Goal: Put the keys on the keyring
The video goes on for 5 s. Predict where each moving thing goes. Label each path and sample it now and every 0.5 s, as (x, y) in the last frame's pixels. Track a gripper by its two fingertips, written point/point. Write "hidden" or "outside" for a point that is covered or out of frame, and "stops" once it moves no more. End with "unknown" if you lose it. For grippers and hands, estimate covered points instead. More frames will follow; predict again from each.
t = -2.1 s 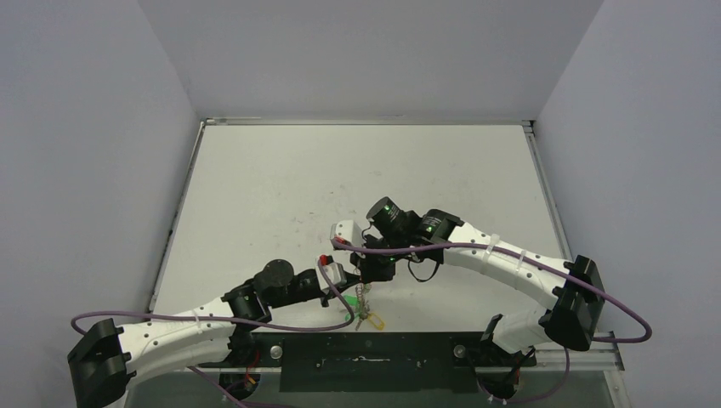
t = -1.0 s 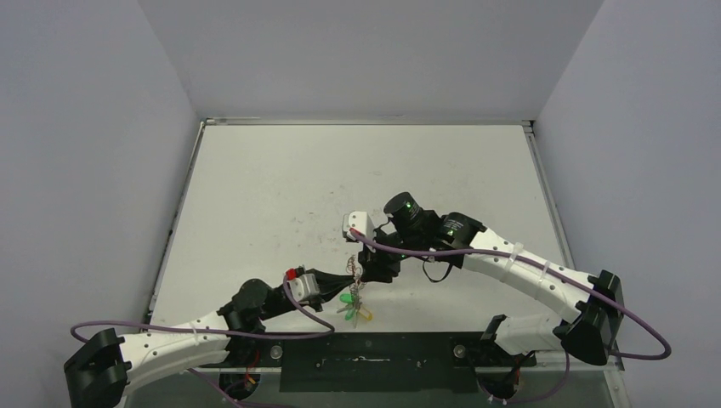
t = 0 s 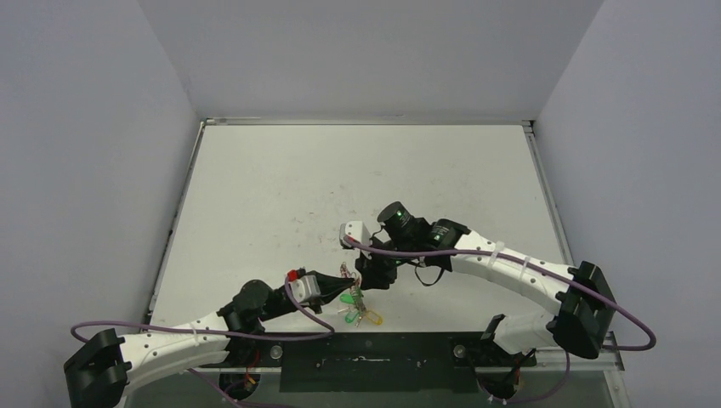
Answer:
robot's right gripper: (361, 287)/(362, 277) (357, 283)/(356, 274) (355, 283)/(354, 280) (362, 279)/(362, 276) (365, 277)/(365, 275) (364, 280)/(364, 277) (365, 281)/(365, 279) (366, 283)/(366, 281) (360, 283)/(360, 272) (363, 279)/(366, 260) (364, 273)/(366, 268)

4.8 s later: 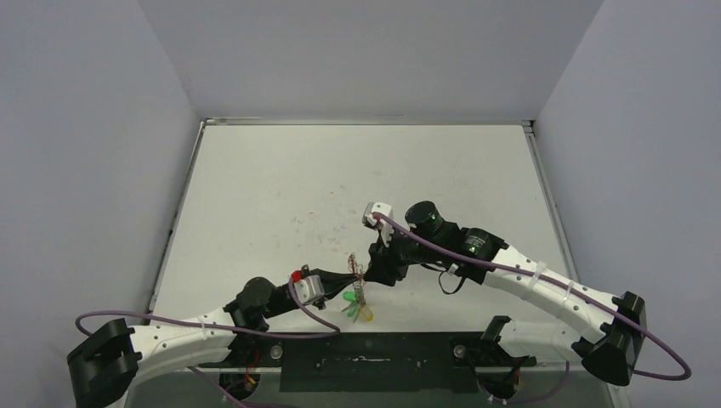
robot's right gripper: (364, 277)/(368, 266) (364, 272)/(365, 270) (364, 274)/(365, 272) (364, 279)/(367, 272) (364, 283)/(365, 268) (357, 280)/(357, 273) (359, 275)/(359, 271) (360, 281)/(359, 269) (358, 280)/(357, 270) (356, 278)/(356, 275) (368, 271)/(368, 268)

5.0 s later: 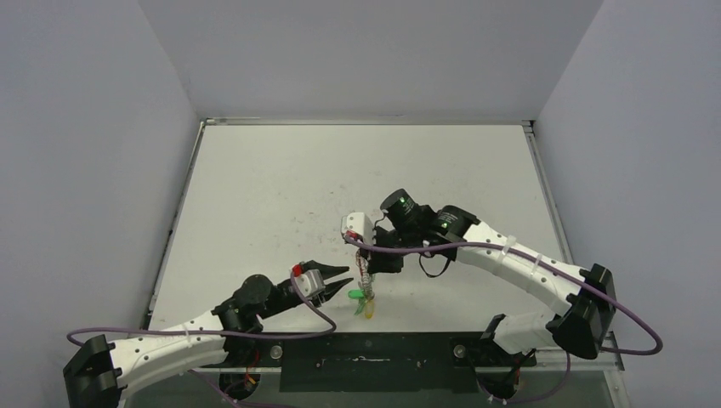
metal keyring with tagged keys: (364, 285) (365, 292) (366, 297) (366, 299) (365, 300) (364, 299) (362, 297) (359, 288) stops
robot's left gripper: (349, 268)/(353, 276) (358, 274)/(360, 282) (361, 272)/(363, 280) (354, 270)/(357, 278) (361, 273)/(363, 281) stops

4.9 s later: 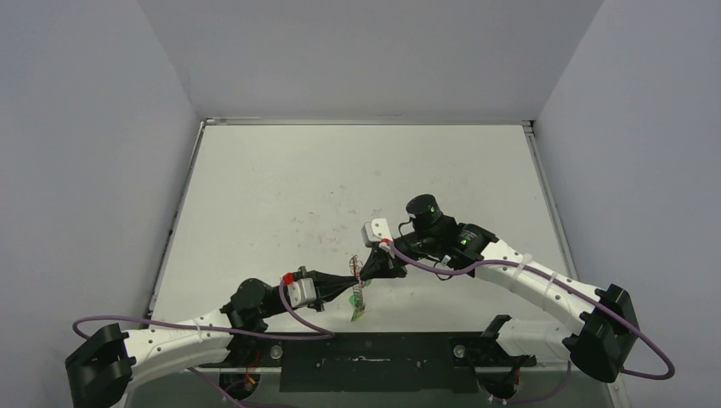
metal keyring with tagged keys: (357, 287) (364, 285) (368, 296) (367, 299) (367, 299) (365, 293) (361, 281) (363, 282) (365, 287) (367, 291) (365, 296)
robot's right gripper: (360, 278)/(359, 275) (365, 268)/(364, 265) (368, 276)/(369, 274) (366, 278)/(366, 276) (367, 279)/(367, 277) (369, 269)/(370, 256) (365, 279)/(362, 265) (360, 280)/(358, 272) (360, 277)/(359, 274) (366, 277)/(366, 274) (364, 279)/(364, 277)

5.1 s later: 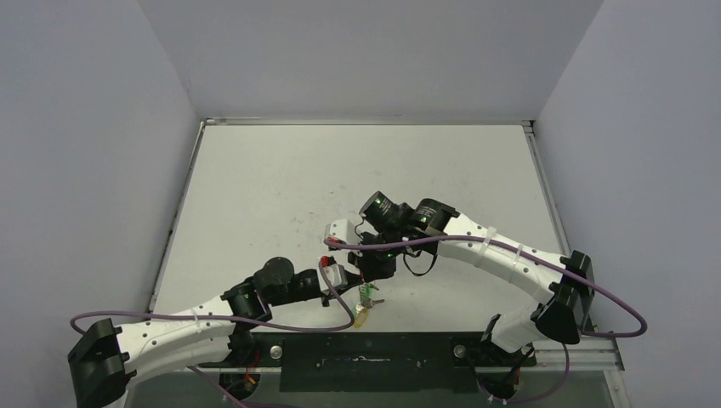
robot's right gripper: (365, 280)/(365, 277) (366, 281)/(366, 279) (365, 280)/(366, 277) (364, 280)/(365, 274) (369, 265)/(373, 247) (363, 276)/(370, 258) (364, 268)/(365, 266) (368, 276)/(369, 274) (365, 275)/(366, 272) (366, 280)/(369, 261) (356, 277)/(356, 261)

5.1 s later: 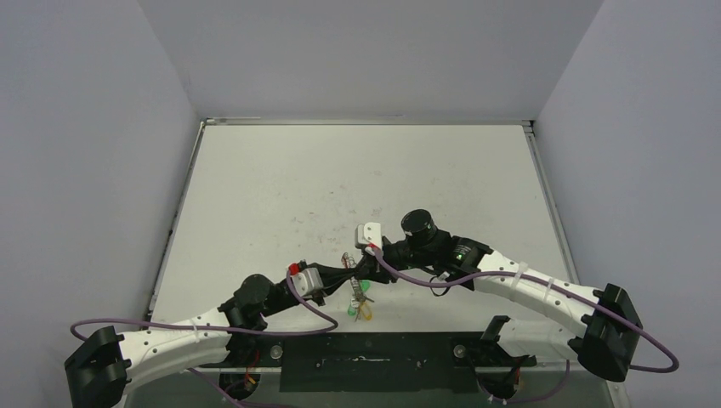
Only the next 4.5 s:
metal keyring with tagged keys: (357, 287) (358, 290) (366, 293) (366, 296) (366, 300) (366, 299) (358, 282) (354, 276) (356, 276) (356, 283)
robot's right gripper: (355, 275)/(355, 269) (361, 277)/(360, 274) (365, 269)/(365, 266) (364, 280)/(364, 277) (363, 280)/(362, 277) (361, 283)/(361, 264) (370, 274)/(370, 261) (361, 272)/(361, 269) (353, 283)/(353, 280) (358, 284)/(358, 264)

